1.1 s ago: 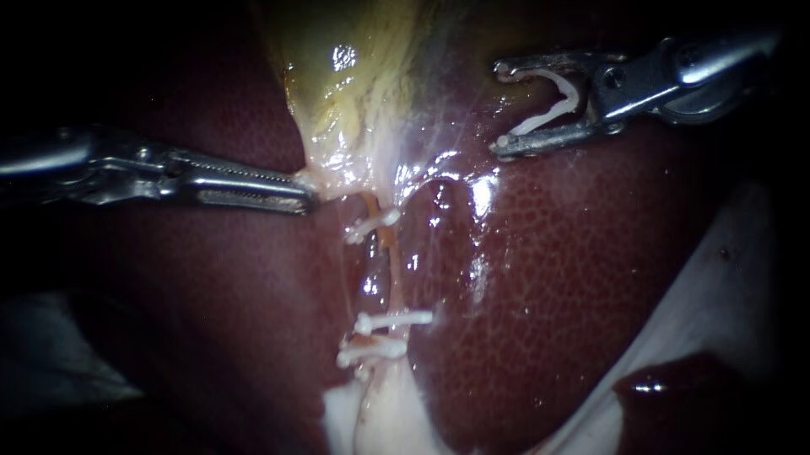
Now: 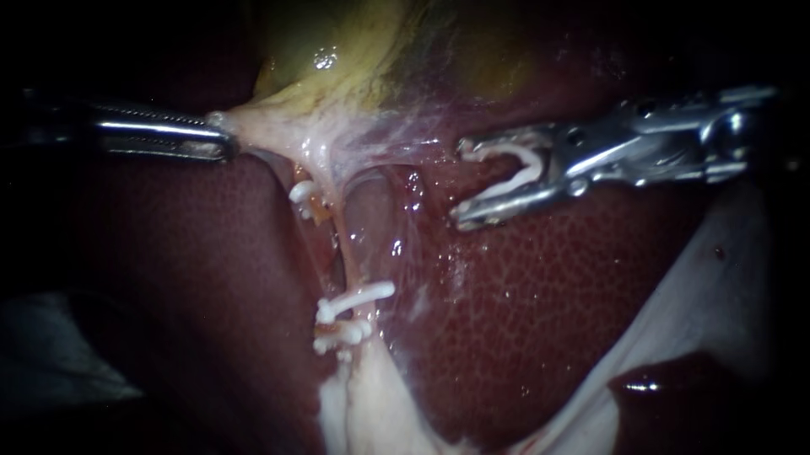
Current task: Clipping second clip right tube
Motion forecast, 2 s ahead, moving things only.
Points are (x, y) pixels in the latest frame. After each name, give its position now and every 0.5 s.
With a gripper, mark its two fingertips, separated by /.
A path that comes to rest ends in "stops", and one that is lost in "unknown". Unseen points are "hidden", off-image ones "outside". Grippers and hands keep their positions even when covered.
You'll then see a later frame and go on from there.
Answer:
white surgical clip: (505, 176) (435, 234) (385, 276) (367, 293) (352, 307)
right gripper: (459, 148)/(454, 220) (397, 211)/(389, 273) (350, 257)/(345, 312) (326, 278)/(330, 331) (306, 294)/(318, 346)

